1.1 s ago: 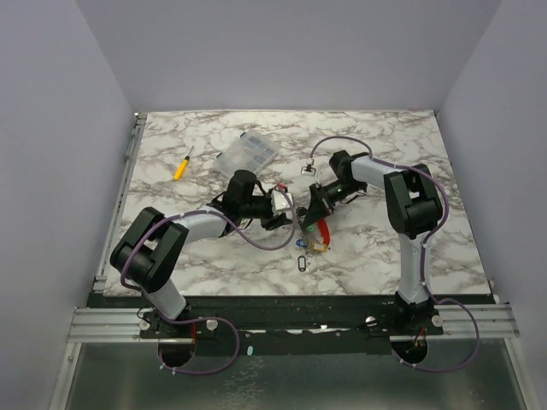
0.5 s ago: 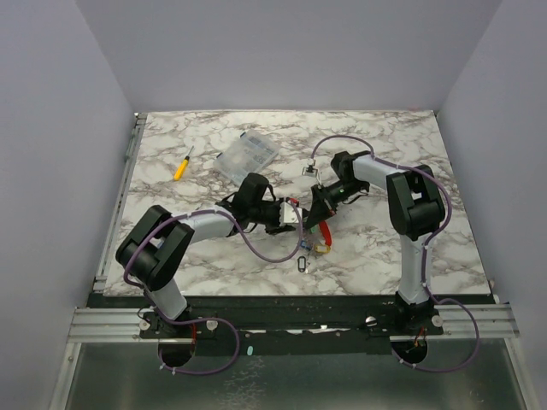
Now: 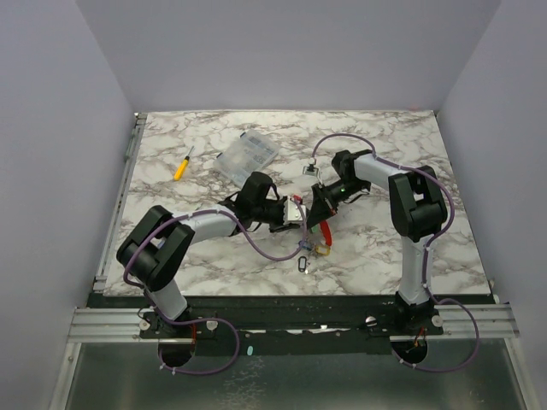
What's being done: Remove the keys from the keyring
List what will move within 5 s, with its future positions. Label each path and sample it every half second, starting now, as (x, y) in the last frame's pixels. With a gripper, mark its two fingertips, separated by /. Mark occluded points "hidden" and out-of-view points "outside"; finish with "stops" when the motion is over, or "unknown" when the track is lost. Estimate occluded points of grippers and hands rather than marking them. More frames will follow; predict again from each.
keyring with red handle and tagged keys: (316, 240) (316, 240) (320, 240) (327, 240) (324, 239) (323, 240) (320, 241) (320, 241) (321, 240) (319, 238) (315, 233)
key with green tag: (311, 229) (311, 229) (316, 228) (318, 227) (319, 227) (319, 228) (320, 229) (320, 228) hidden hidden (325, 224)
robot's left gripper: (301, 219)/(300, 227) (303, 220)/(303, 224) (302, 220)/(302, 220) (298, 215)/(298, 215) (306, 217)/(307, 232) (309, 219)/(310, 223) (309, 216)/(310, 227) (307, 218)/(308, 231) (310, 221)/(310, 226) (306, 219)/(306, 219) (304, 216)/(304, 217)
robot's right gripper: (306, 226)/(306, 226) (306, 226)/(306, 226) (311, 223)/(311, 223) (313, 224)/(313, 224) (312, 224)/(312, 224) (313, 225)/(313, 225) (313, 226)/(313, 226) (313, 225)/(313, 225) (313, 225)/(313, 225) (318, 223)/(318, 223) (320, 222)/(320, 221)

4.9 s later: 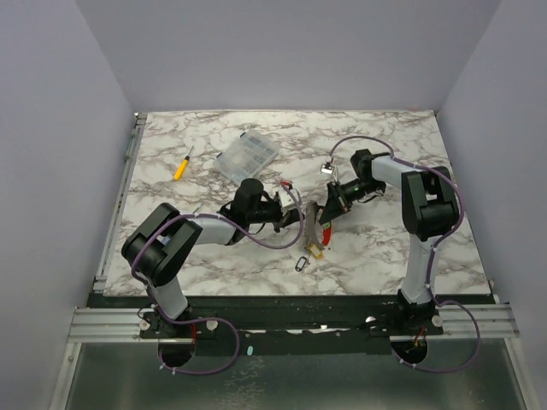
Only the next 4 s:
keyring with red handle and tagged keys: (315, 234) (316, 226) (324, 217) stops
key with green tag: (325, 225) (326, 218) (328, 205) (310, 219) (262, 240) (247, 238) stops
robot's left gripper: (305, 217)/(305, 217) (305, 206)/(306, 206) (307, 191)/(316, 203) (251, 156)/(271, 165) (182, 150)/(207, 149) (184, 159)/(209, 159) (182, 161)/(207, 160) (189, 154)/(215, 156) (222, 158)/(248, 168)
robot's right gripper: (320, 222)/(320, 222) (322, 212)/(322, 212) (328, 208)/(328, 207) (304, 218)/(304, 218) (253, 241)/(253, 241) (243, 242)/(243, 241) (242, 243)/(247, 230) (270, 205)/(277, 191) (340, 187)/(353, 180)

